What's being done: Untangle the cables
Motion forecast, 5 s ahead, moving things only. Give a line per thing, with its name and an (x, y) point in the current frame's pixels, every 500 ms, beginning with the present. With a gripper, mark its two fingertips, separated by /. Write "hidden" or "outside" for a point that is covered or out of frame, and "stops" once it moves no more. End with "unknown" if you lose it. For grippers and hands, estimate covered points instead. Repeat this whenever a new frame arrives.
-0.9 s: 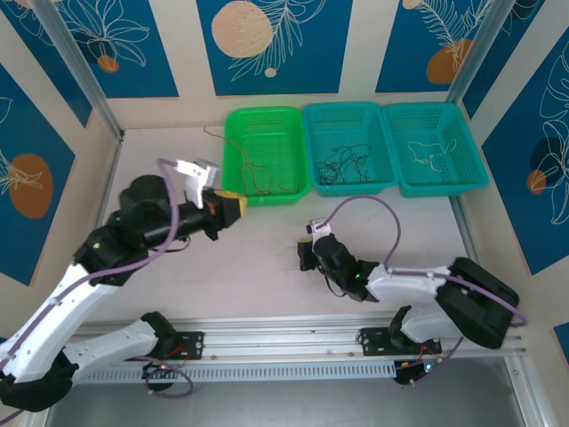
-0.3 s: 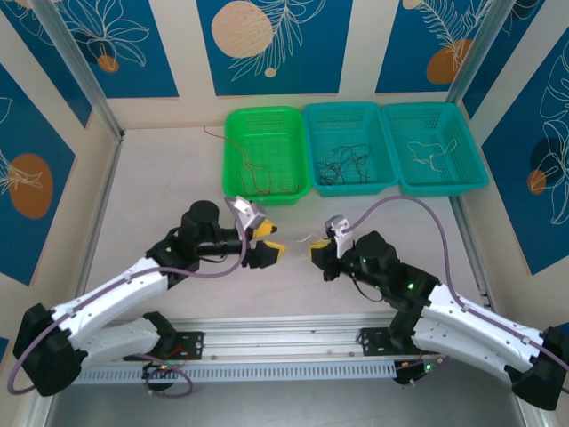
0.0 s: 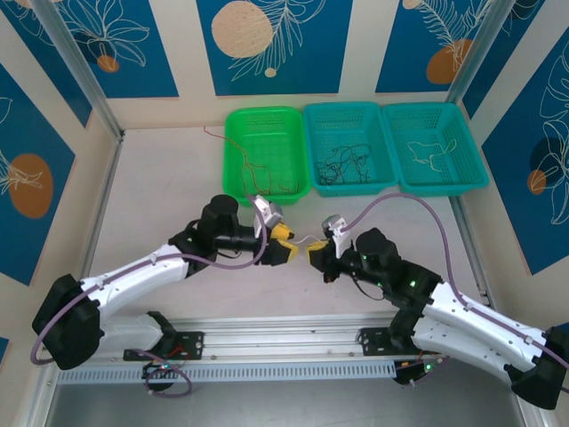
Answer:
white cable: (310, 248) (327, 243) hidden hidden (384, 254) (389, 231) (395, 202) (405, 180) (415, 157) (420, 149) (421, 149)
white cable: (302, 245) (289, 242) (257, 230) (266, 240) (275, 251) (276, 253) (275, 254) (276, 253) (278, 252) (281, 244) (285, 232)
robot's left gripper: (294, 237)/(298, 250) (276, 226)/(276, 226) (247, 213)/(247, 213) (269, 227)/(269, 227) (278, 241)/(278, 241) (279, 252)/(279, 252) (277, 252)/(277, 252) (276, 251)/(276, 251) (277, 247)/(277, 247) (281, 233)/(281, 233) (283, 220)/(283, 220)
robot's right gripper: (307, 249)/(307, 248) (330, 241)/(334, 240) (361, 252)/(370, 255) (344, 230)/(362, 237) (379, 248)/(400, 274) (381, 260)/(389, 271) (396, 224)/(396, 224) (430, 158)/(431, 158) (432, 133)/(439, 153) (389, 160)/(402, 175) (312, 229)/(323, 223)

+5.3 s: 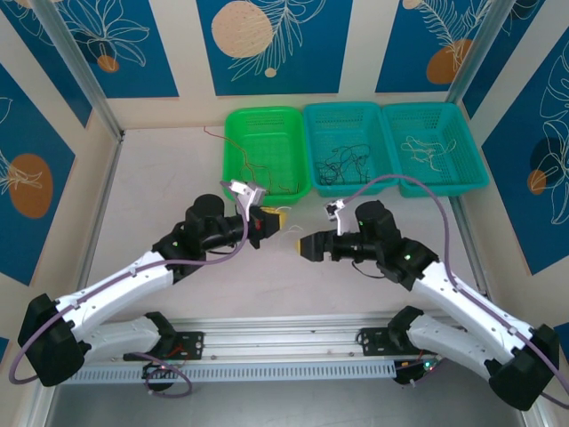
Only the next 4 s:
white cable: (287, 225) (293, 224) (335, 192) (386, 153) (423, 132) (437, 144) (437, 164) stops
robot's left gripper: (285, 215)/(285, 215) (283, 215)/(285, 216) (266, 214)/(279, 229) (264, 223)/(273, 245) (260, 225)/(270, 249) (257, 219)/(273, 239) (229, 214)/(252, 229) (179, 219)/(215, 228) (155, 220)/(190, 220)
robot's right gripper: (296, 244)/(311, 241) (298, 234)/(298, 234) (336, 207)/(336, 207) (404, 137)/(404, 137) (449, 96)/(449, 96) (441, 107)/(453, 130) (430, 133)/(443, 157) (381, 203)/(409, 212) (371, 215)/(399, 220)

